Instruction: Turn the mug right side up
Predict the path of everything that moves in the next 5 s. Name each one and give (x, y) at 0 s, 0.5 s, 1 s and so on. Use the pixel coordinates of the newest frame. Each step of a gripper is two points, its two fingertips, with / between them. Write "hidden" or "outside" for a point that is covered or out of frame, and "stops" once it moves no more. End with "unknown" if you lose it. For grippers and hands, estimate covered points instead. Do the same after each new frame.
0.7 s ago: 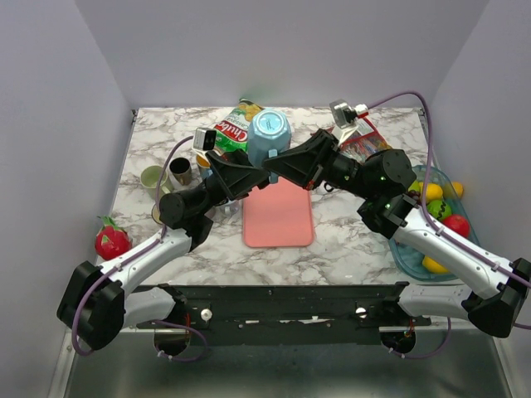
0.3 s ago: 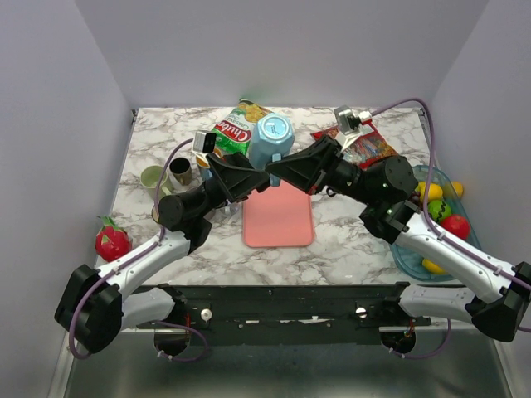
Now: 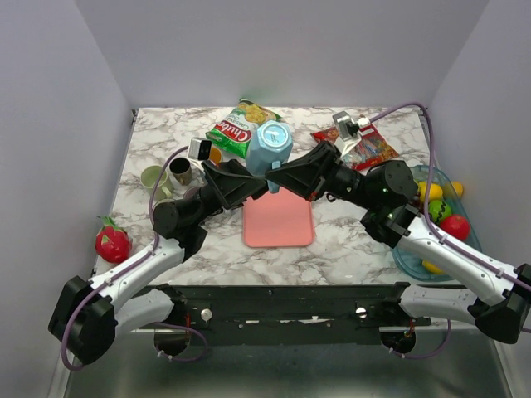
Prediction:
light blue faceted mug: (270, 148) (270, 150) (262, 148) (255, 147) (259, 147) (262, 146) (250, 159) (238, 172) (225, 188) (212, 205) hidden
robot's left gripper: (278, 174)/(263, 177) (277, 175)/(263, 176) (271, 171)/(258, 169) (264, 174)/(251, 173) (263, 178)/(258, 177) (264, 174)/(264, 174) (260, 171)/(260, 171) (240, 181)/(240, 181) (211, 208)/(211, 208) (195, 224)/(195, 224) (202, 223)/(202, 223)
robot's right gripper: (267, 171)/(267, 171) (267, 174)/(267, 174) (259, 170)/(259, 170) (252, 172)/(252, 172) (258, 177)/(258, 177) (259, 173)/(259, 173) (258, 172)/(257, 166) (254, 178)/(263, 174) (279, 180)/(294, 181) (292, 191)/(307, 194) (293, 193)/(310, 196)

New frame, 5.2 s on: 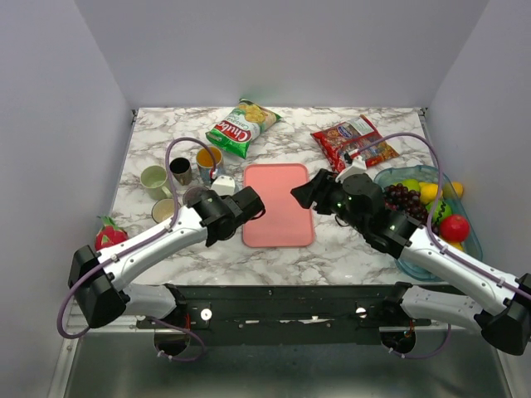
robot's left gripper: (205, 229)/(205, 229) (217, 240)/(217, 240) (218, 241)/(218, 241) (217, 239)/(217, 239) (216, 239)/(216, 239) (210, 242)/(210, 242) (207, 247)/(208, 247) (211, 246)/(213, 246) (222, 247)/(228, 249) (226, 241)/(245, 244) (204, 215)/(238, 218)
robot's right gripper: (293, 190)/(309, 193) (309, 187)/(325, 191) (308, 190)/(325, 194) (275, 211)/(284, 214) (237, 212)/(243, 215) (227, 228)/(231, 229) (225, 233)/(230, 235) (230, 239)/(233, 240) (236, 242)/(239, 244) (240, 233)/(244, 235) (267, 203)/(284, 206)

